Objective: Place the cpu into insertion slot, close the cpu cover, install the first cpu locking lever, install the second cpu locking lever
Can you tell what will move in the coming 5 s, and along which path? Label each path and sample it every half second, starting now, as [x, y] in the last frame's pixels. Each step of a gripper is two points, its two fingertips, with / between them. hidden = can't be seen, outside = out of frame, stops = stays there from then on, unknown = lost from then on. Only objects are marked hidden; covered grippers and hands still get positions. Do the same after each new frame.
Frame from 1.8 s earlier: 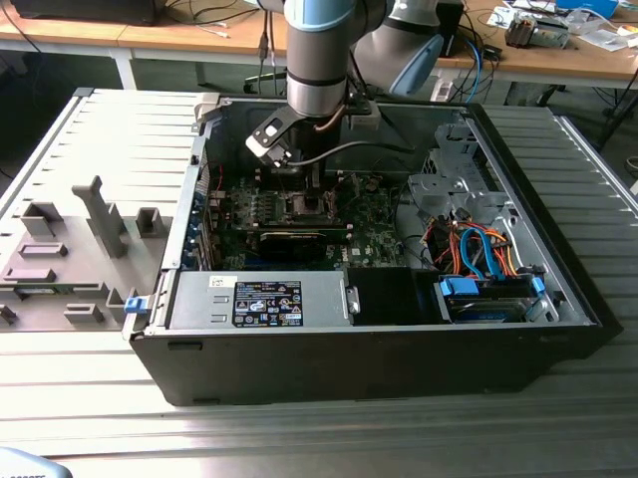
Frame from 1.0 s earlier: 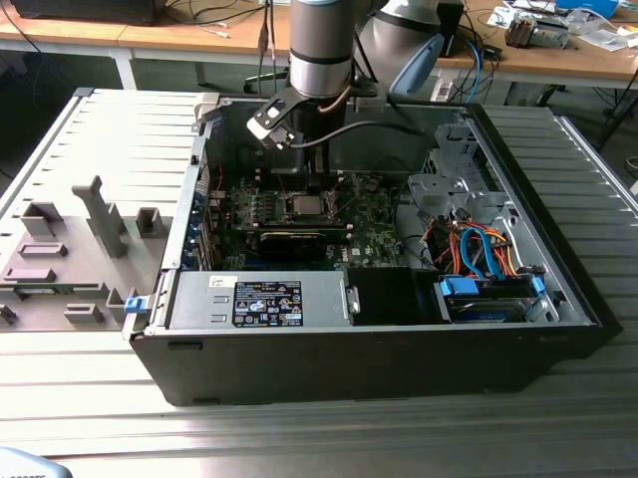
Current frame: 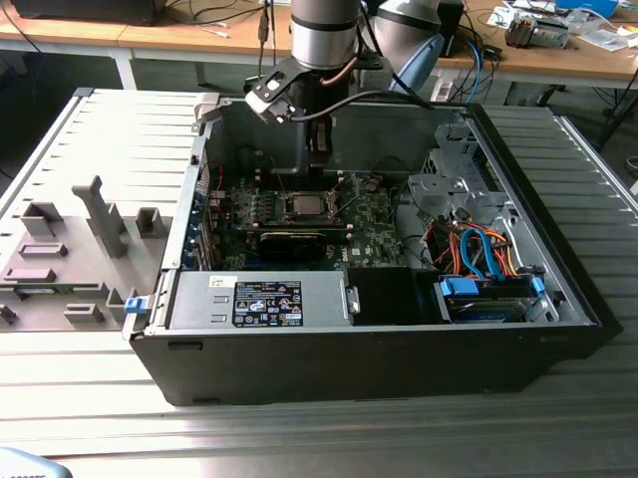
gripper: [315, 178]/[315, 178] [316, 175]/[316, 174] [316, 174]/[316, 174] [316, 174]/[316, 174] [318, 174]/[318, 174] [321, 174]/[321, 174] [324, 174]/[324, 174] [327, 174]/[327, 174] [329, 174]/[329, 174] stops

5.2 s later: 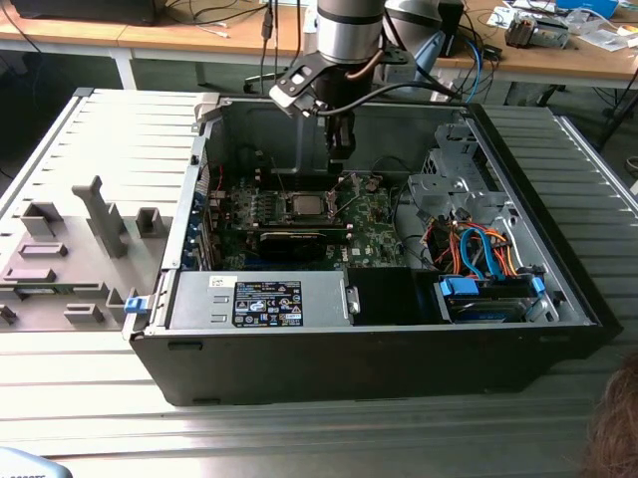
gripper: [335, 174]/[335, 174] [337, 174]/[336, 174] [339, 174]/[339, 174] [341, 175]/[341, 174] [344, 175]/[344, 174] [346, 175]/[346, 174] [347, 175]/[347, 174] [349, 175]/[349, 174] [350, 175]/[350, 175] stops

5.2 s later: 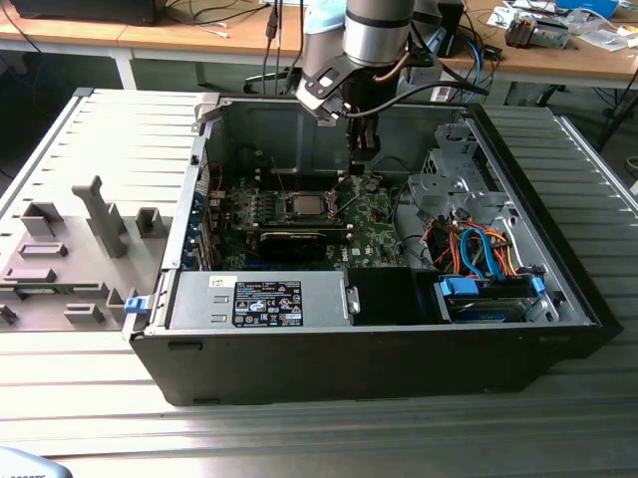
gripper: [356, 175]/[356, 175] [358, 176]/[357, 175] [362, 176]/[362, 176] [366, 177]/[366, 176] [367, 177]/[367, 176] [368, 177]/[368, 176] stops

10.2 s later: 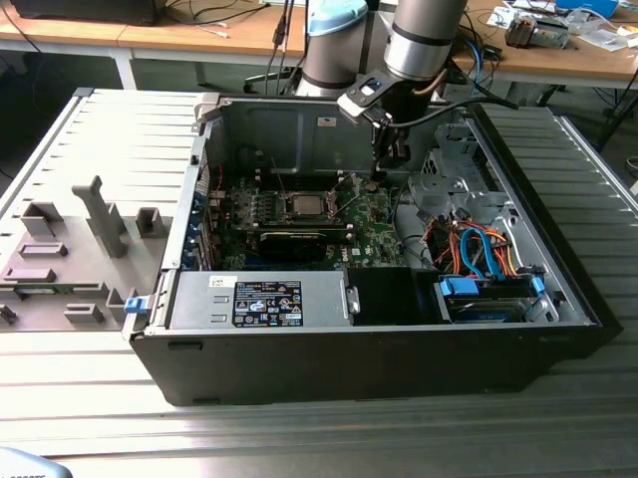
metal CPU socket cover: [347, 193] [347, 193] [347, 193] [347, 193] [345, 193] [342, 192] [339, 191] [337, 190] stops
gripper: [377, 182]/[377, 181] [375, 184]/[375, 183] [374, 184]/[374, 183] [372, 184]/[372, 184] [367, 184]/[367, 183] [364, 184]/[364, 183] [359, 184]/[359, 183] [353, 184]/[353, 183] [349, 183]/[349, 183] stops

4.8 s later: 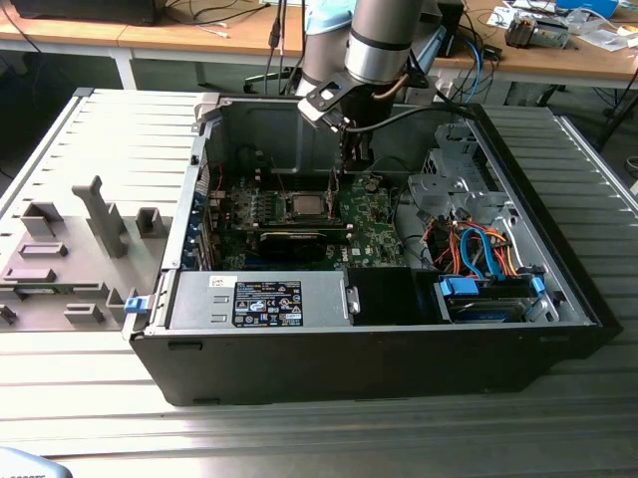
metal CPU socket cover: [332, 189] [326, 191] [318, 194] [310, 201] stops
gripper: [346, 184]/[346, 183] [344, 184]/[344, 184] [343, 184]/[342, 184] [339, 184]/[339, 184] [337, 185]/[337, 185] [335, 186]/[335, 186] [334, 186]/[333, 186] stops

